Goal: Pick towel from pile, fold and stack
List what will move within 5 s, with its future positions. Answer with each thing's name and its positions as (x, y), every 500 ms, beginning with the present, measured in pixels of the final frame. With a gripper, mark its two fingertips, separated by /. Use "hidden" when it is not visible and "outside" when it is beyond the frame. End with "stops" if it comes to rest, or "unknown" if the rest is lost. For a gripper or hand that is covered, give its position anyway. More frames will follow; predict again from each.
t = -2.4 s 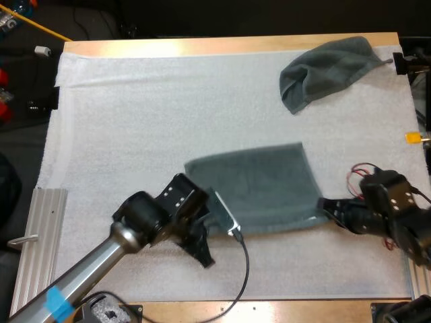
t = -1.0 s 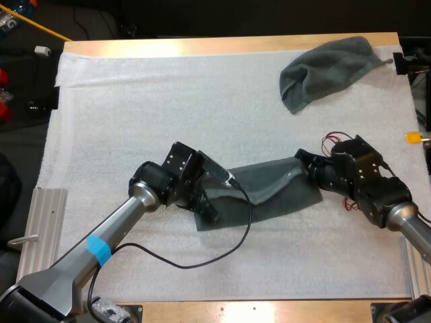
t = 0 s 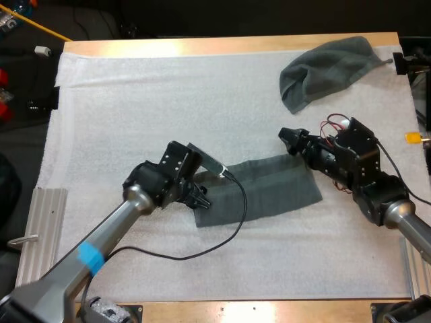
dark gray towel: (253, 190) (253, 190) (253, 190) (253, 190) (253, 190) (253, 190) (253, 190) (253, 190) (254, 191) (282, 198) (288, 201)
robot's left gripper: (178, 172)/(206, 184) (182, 178)/(212, 182) (189, 193)/(214, 189) (191, 196)/(216, 190) (191, 198)/(216, 192) (191, 199)/(215, 193) (191, 200)/(215, 194) (193, 202)/(217, 196) (193, 202)/(218, 197) (194, 203)/(219, 198) (199, 208)/(222, 203)
robot's right gripper: (283, 134)/(310, 136) (297, 158)/(329, 152) (317, 171)/(352, 156) (330, 164)/(360, 158) (326, 165)/(350, 164) (319, 173)/(341, 174) (315, 175)/(335, 179) (298, 178)/(320, 182) (314, 189)/(315, 190) (347, 204)/(348, 204) (346, 198)/(347, 197)

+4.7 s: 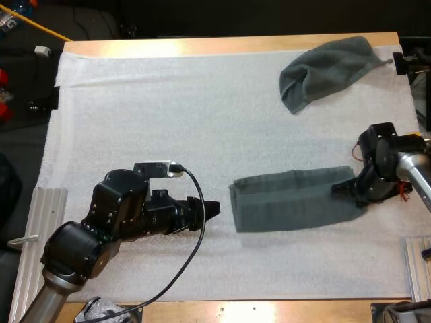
dark gray towel: (296, 201) (282, 201) (268, 203) (264, 203) (260, 205) stops
robot's left gripper: (197, 206)/(221, 202) (199, 208)/(222, 203) (201, 210)/(224, 206) (201, 210)/(224, 207) (201, 210)/(224, 207) (202, 211)/(225, 209) (202, 211)/(225, 211) (202, 211)/(225, 212) (203, 209)/(226, 212) (214, 215)/(237, 212) (226, 211)/(248, 204)
robot's right gripper: (364, 199)/(364, 199) (312, 200)/(312, 199) (259, 203)/(259, 203) (247, 211)/(249, 211) (211, 229)/(234, 218) (219, 217)/(243, 204) (257, 197)/(283, 175) (299, 215)/(329, 190) (326, 241)/(355, 216) stops

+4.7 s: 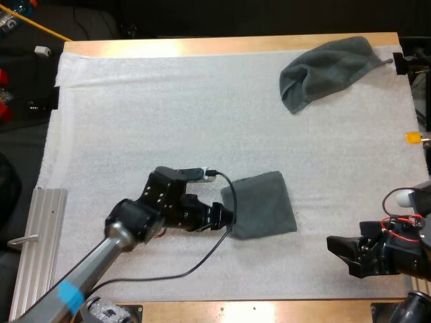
dark gray towel: (259, 205) (259, 205) (260, 205) (262, 205) (258, 202) (212, 194) (142, 187) (119, 191) (116, 194) stops
robot's left gripper: (218, 217)/(241, 211) (225, 218)/(247, 210) (227, 216)/(249, 208) (249, 215)/(271, 208) (263, 214)/(265, 214) (204, 185)/(205, 185) (123, 183)/(125, 183) (80, 183)/(110, 184) (98, 173)/(125, 170) (108, 166)/(134, 161) (114, 177)/(139, 173)

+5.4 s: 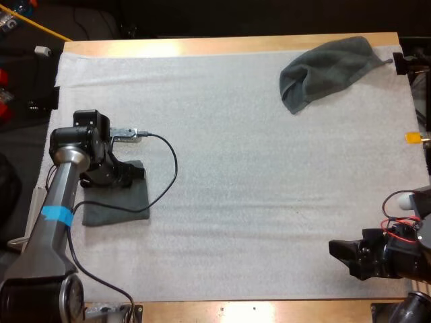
robot's left gripper: (105, 177)/(132, 173) (111, 200)/(137, 196) (110, 195)/(136, 191) (93, 148)/(123, 142) (81, 153)/(114, 150) (93, 166)/(127, 169) (81, 184)/(117, 189) (50, 256)/(91, 261) (48, 301)/(88, 306) (56, 293)/(95, 297) (79, 253)/(114, 257)
robot's right gripper: (328, 247)/(358, 225) (328, 247)/(358, 225) (328, 246)/(357, 225) (324, 231)/(355, 209) (316, 170)/(342, 157) (378, 147)/(409, 139) outside outside outside outside outside

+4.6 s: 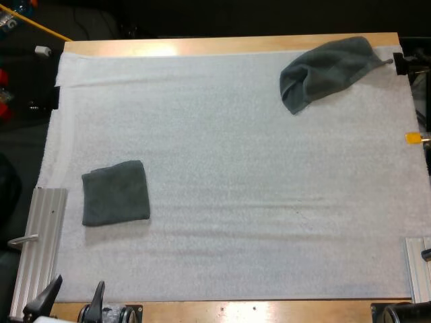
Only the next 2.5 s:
robot's left gripper: (59, 285)/(98, 289) (85, 248)/(118, 251) (97, 236)/(129, 239) stops
robot's right gripper: outside (427, 239)/outside (408, 232)/outside stops

